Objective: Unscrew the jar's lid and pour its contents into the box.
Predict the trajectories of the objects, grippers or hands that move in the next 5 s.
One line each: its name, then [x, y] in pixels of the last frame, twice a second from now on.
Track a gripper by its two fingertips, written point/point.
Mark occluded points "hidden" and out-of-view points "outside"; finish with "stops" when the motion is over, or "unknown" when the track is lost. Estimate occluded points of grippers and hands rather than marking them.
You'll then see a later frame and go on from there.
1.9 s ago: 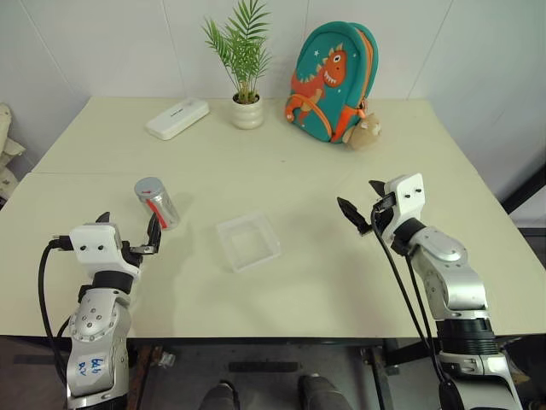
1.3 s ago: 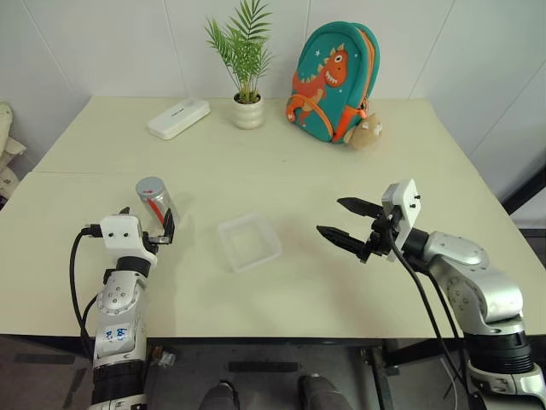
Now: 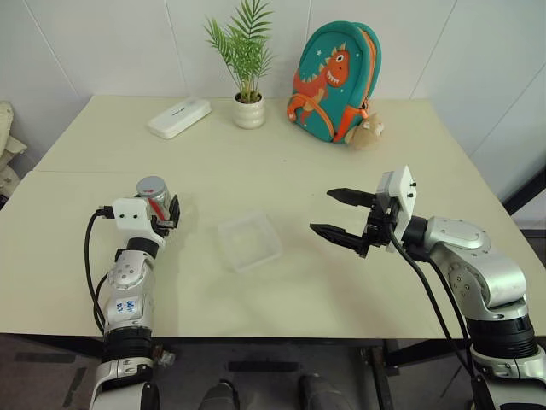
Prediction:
silver jar with red stripe: [159, 206] [167, 200] [198, 189] [239, 202] [250, 214] [250, 215] [251, 216] [252, 217] [255, 220] stops
gray lid with red arrow: [149, 186] [159, 180] [191, 165] [236, 177] [249, 191] [247, 192] [248, 193] [249, 194] [252, 198] stops
left gripper: [138, 196]/[177, 195] [152, 190]/[177, 190] [186, 174]/[210, 183] [233, 185]/[247, 204] [243, 200]/[256, 221] [242, 200]/[255, 222] [244, 201]/[256, 223] [247, 200]/[260, 223] [253, 202]/[265, 226] stops
right gripper: [310, 225]/[327, 192] [301, 216]/[320, 184] [260, 188]/[288, 155] [227, 189]/[258, 157] [220, 194]/[253, 166] [220, 197]/[248, 170] [221, 199]/[240, 175] [222, 203]/[237, 177] [226, 209]/[237, 181] [228, 216]/[238, 183] [222, 226]/[233, 183]

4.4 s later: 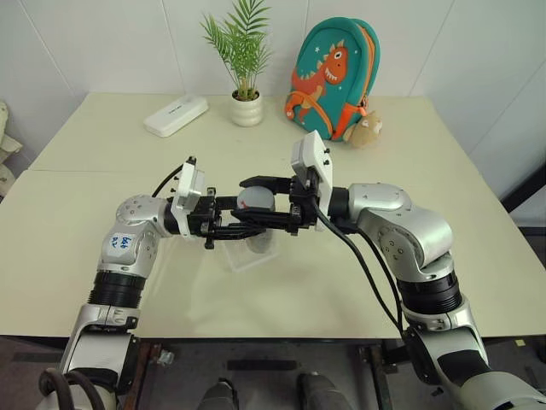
silver jar with red stripe: [258, 222] [256, 220] [256, 222] [254, 224] [253, 225] [252, 228] [250, 226] stops
gray lid with red arrow: [255, 200] [253, 200] [253, 201] [251, 204] [251, 205] [251, 208] [248, 205] stops
left gripper: [258, 203]/[267, 229] [257, 203]/[265, 229] [257, 204]/[265, 231] [255, 206]/[261, 234] [254, 207]/[260, 235] [254, 209]/[260, 238] [251, 208]/[258, 235] [248, 204]/[255, 230] stops
right gripper: [229, 213]/[239, 184] [223, 225]/[234, 182] [219, 228]/[229, 184] [214, 232]/[223, 184] [211, 230]/[219, 183] [213, 224]/[220, 180] [216, 220]/[224, 175] [214, 215]/[225, 168] [208, 222]/[221, 177] [212, 219]/[225, 178] [223, 223]/[234, 181]

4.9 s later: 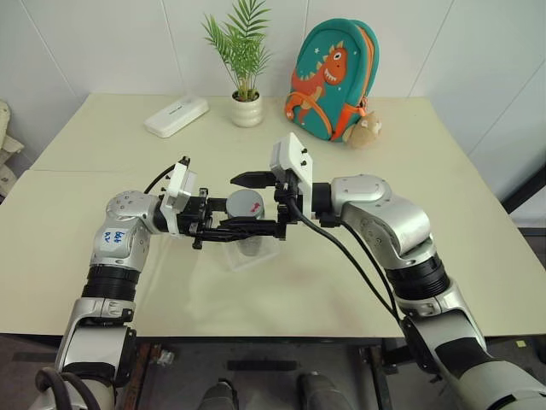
right gripper: [218, 224]/[229, 181] [241, 222]/[252, 180] [229, 220]/[241, 174] [214, 214]/[225, 170] [213, 213]/[224, 172] [226, 216]/[237, 175] [239, 218]/[249, 177] [234, 213]/[246, 170] [218, 209]/[233, 167] [213, 212]/[229, 174] [224, 214]/[239, 173]

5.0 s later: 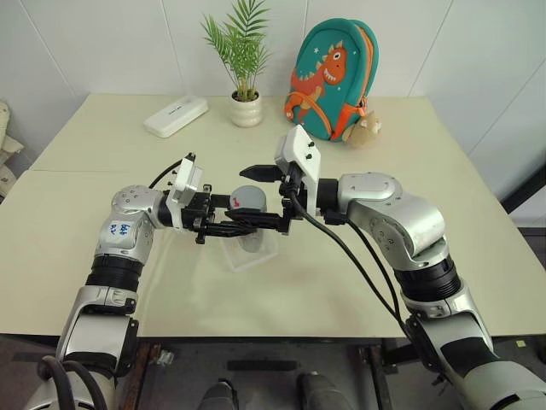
silver jar with red stripe: [250, 220] [250, 220] [250, 220] [250, 220] [250, 220] [250, 220] [250, 220] [226, 202] [208, 182] [205, 170] [233, 181]
gray lid with red arrow: [247, 200] [247, 200] [247, 200] [247, 200] [247, 200] [247, 199] [260, 171] [323, 201] [340, 235] [340, 242] [342, 243]
left gripper: [250, 202]/[258, 229] [250, 202]/[258, 229] [250, 202]/[258, 229] [250, 202]/[258, 229] [250, 202]/[258, 229] [250, 202]/[258, 229] [250, 202]/[257, 229] [225, 185]/[235, 210] [206, 168]/[219, 189] [205, 157]/[217, 179] [232, 181]/[245, 178]
right gripper: [224, 214]/[239, 173] [229, 222]/[241, 179] [229, 219]/[242, 177] [231, 216]/[243, 174] [235, 215]/[246, 175] [236, 213]/[244, 181] [249, 184]/[258, 155] [310, 208]/[324, 190] [324, 239]/[342, 223] [334, 266]/[345, 233] [355, 259]/[363, 218]

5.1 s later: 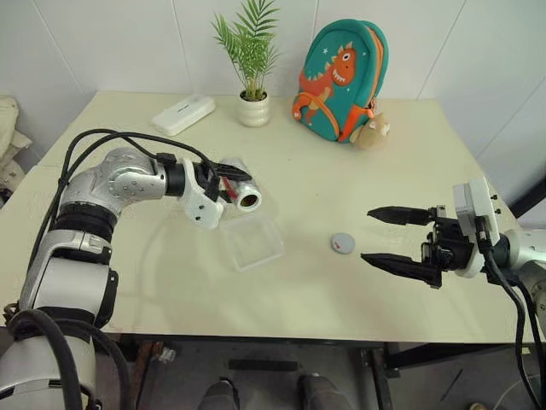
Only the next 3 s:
silver jar with red stripe: [240, 184] [255, 173] [259, 168] [209, 165] [192, 195] stops
left gripper: [239, 187]/[253, 178] [258, 184]/[269, 182] [264, 181]/[273, 176] [200, 154]/[222, 166] [178, 175]/[213, 184] [177, 180]/[211, 197] [177, 187]/[206, 206]
right gripper: [360, 255]/[367, 214] [346, 252]/[353, 212] [336, 248]/[344, 208] [335, 244]/[340, 202] [340, 239]/[340, 198] stops

